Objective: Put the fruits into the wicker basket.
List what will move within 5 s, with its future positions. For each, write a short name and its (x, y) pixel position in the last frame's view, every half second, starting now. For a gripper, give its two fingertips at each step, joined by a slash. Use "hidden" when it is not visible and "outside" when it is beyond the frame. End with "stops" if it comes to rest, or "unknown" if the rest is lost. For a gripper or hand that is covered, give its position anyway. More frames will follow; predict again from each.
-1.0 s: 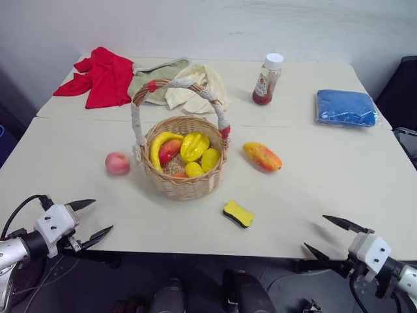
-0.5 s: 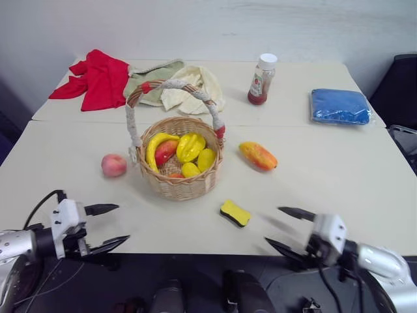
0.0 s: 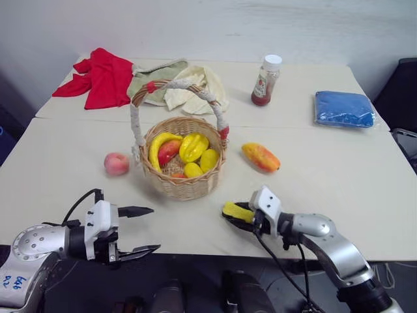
yellow and black sponge: (238, 214) (348, 188) (352, 190) hidden hidden hidden hidden hidden hidden hidden hidden
pink peach: (115, 165) (115, 165) (108, 168) (114, 166) (109, 168) (101, 166) (94, 164) (157, 158) (167, 153) (161, 163) (157, 165)
yellow-orange mango: (260, 156) (260, 156) (252, 156) (259, 156) (254, 156) (252, 156) (252, 156) (252, 156) (253, 164) (255, 178) (227, 185)
wicker basket: (182, 151) (182, 151) (172, 153) (181, 151) (173, 152) (171, 153) (171, 153) (171, 153) (171, 153) (171, 153) (167, 152)
left gripper: (154, 211)/(161, 245) (190, 193)/(199, 229) (157, 184)/(169, 215) (38, 201)/(66, 209) (84, 161)/(106, 169) (99, 155)/(118, 165) (91, 163)/(109, 174) (150, 138)/(167, 159) (140, 147)/(154, 173) (111, 168)/(123, 197) (104, 173)/(117, 201)
right gripper: (231, 204)/(222, 213) (345, 181)/(331, 184) (366, 155)/(339, 171) (271, 134)/(255, 174) (247, 131)/(234, 175) (248, 132)/(233, 174) (253, 132)/(236, 172) (278, 139)/(259, 166) (272, 149)/(259, 172) (255, 166)/(251, 188) (230, 178)/(232, 206)

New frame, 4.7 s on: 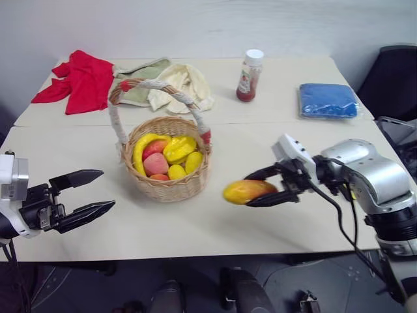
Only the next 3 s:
pink peach: (156, 165) (158, 165) (157, 165) (153, 166) (196, 148) (256, 126) (264, 127)
yellow-orange mango: (250, 192) (211, 180) (178, 170) (173, 171) (212, 158) (267, 137) (274, 138)
wicker basket: (165, 152) (168, 152) (169, 153) (163, 153) (211, 139) (274, 121) (281, 124)
left gripper: (104, 172)/(115, 202) (105, 173)/(117, 200) (106, 172)/(120, 197) (108, 162)/(122, 189) (117, 155)/(130, 181) (131, 151)/(143, 177) (138, 149)/(148, 176)
right gripper: (244, 178)/(245, 204) (220, 177)/(224, 208) (202, 166)/(205, 197) (203, 126)/(196, 144) (239, 128)/(236, 134) (306, 119)/(294, 125) (321, 125)/(296, 136)

